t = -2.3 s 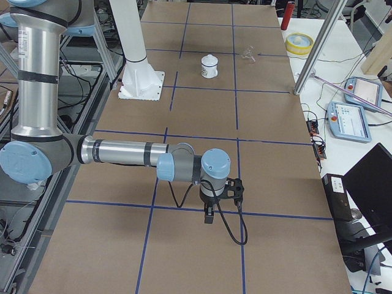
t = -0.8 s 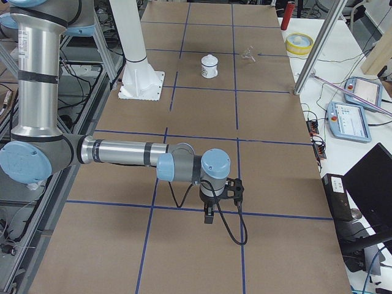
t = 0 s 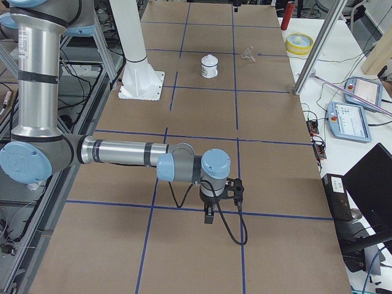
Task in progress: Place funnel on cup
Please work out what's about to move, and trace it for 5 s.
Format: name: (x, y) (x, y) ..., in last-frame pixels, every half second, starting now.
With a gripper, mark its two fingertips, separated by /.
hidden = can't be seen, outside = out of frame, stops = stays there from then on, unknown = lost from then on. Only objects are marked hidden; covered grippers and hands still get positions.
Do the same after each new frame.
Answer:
robot's left gripper: (237, 9)/(234, 15) (230, 24)/(228, 29) (219, 37)/(218, 43) (213, 46)/(212, 53) (211, 52)/(210, 58) (209, 54)/(208, 60) (208, 56)/(208, 61) (208, 57)/(208, 62) (208, 58)/(208, 61) (208, 58)/(208, 61) (210, 52)/(210, 54)

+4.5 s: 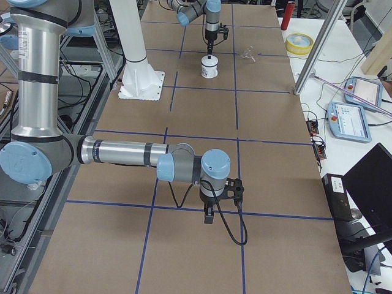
white cup lid: (209, 59) (212, 54) (214, 49) (217, 44) (215, 47) (214, 52) (212, 55) stops
robot's left gripper: (208, 58)/(208, 61) (211, 51)/(210, 54) (215, 37)/(214, 40) (215, 40)/(215, 43) (212, 49)/(212, 52) (211, 52)/(210, 55) (211, 52)/(210, 55) (213, 48)/(211, 55) (221, 44)/(222, 50) (228, 46)/(232, 50) (239, 42)/(245, 44)

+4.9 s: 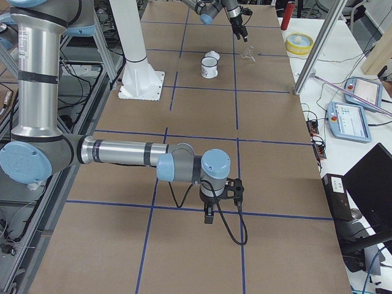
clear glass funnel: (248, 54) (248, 54) (248, 54) (248, 54) (248, 54) (248, 54) (249, 51) (250, 46) (244, 42) (238, 39) (231, 35)
robot's left gripper: (238, 42)/(244, 44) (242, 42)/(248, 43) (245, 45)/(252, 46) (248, 48)/(255, 48) (246, 51)/(253, 52) (247, 53)/(252, 54) (250, 53)/(251, 53) (252, 46)/(253, 46) (250, 41)/(251, 41) (245, 35)/(246, 35) (234, 33)/(235, 34)

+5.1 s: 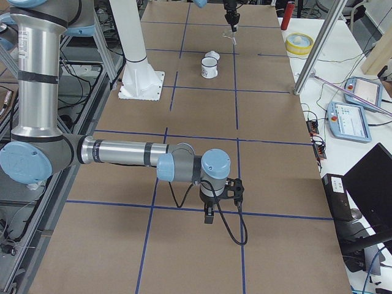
clear glass funnel: (230, 35) (218, 39) (211, 41) (208, 43) (208, 48) (208, 53) (209, 58) stops
robot's left gripper: (232, 35)/(233, 35) (218, 41)/(219, 42) (212, 42)/(212, 43) (207, 48)/(207, 49) (206, 55)/(206, 56) (206, 57)/(206, 58) (205, 61)/(205, 62) (204, 59)/(203, 67) (204, 54)/(203, 64) (217, 46)/(217, 54) (235, 27)/(234, 33)

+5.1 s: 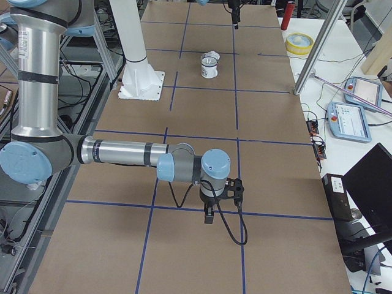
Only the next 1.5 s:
robot's left gripper: (238, 24)/(236, 30) (239, 5)/(236, 11) outside/(220, 1) outside/(214, 1)

